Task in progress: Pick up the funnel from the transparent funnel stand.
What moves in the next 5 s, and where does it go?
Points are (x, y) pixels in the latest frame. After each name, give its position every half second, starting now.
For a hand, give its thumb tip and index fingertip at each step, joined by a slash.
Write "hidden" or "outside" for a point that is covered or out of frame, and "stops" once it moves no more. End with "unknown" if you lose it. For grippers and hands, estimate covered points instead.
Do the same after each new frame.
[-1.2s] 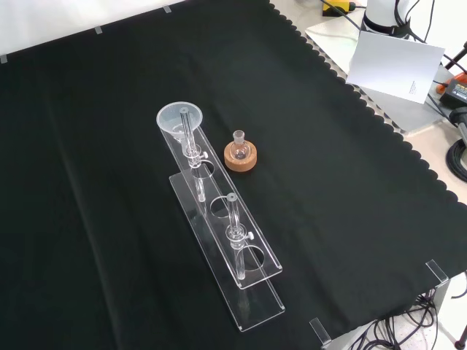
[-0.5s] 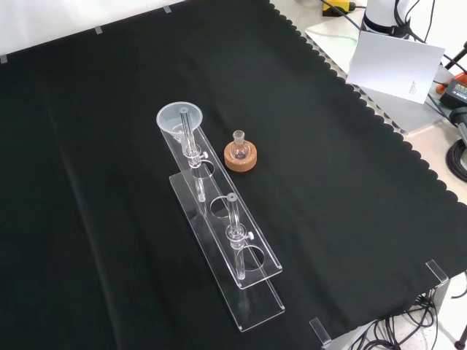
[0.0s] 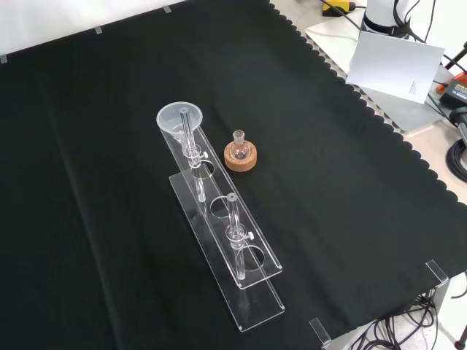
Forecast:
white five-fingered robot hand: outside outside outside (190, 50)/(135, 44) (196, 82)/(134, 78) (206, 102)/(139, 104) (216, 110)/(145, 116) (220, 115)/(149, 124) (222, 120)/(151, 132) (219, 124)/(151, 137) (214, 123)/(150, 139)

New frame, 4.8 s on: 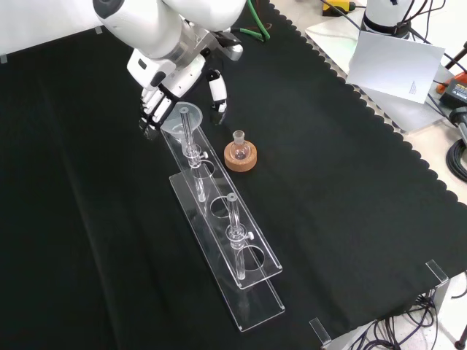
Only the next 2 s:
translucent plastic funnel: (180, 120) (180, 120) (180, 119) (181, 112) (181, 105)
white five-fingered robot hand: (217, 124)/(151, 139) (211, 123)/(150, 139) (208, 122)/(151, 136) (207, 116)/(153, 125) (207, 109)/(153, 116)

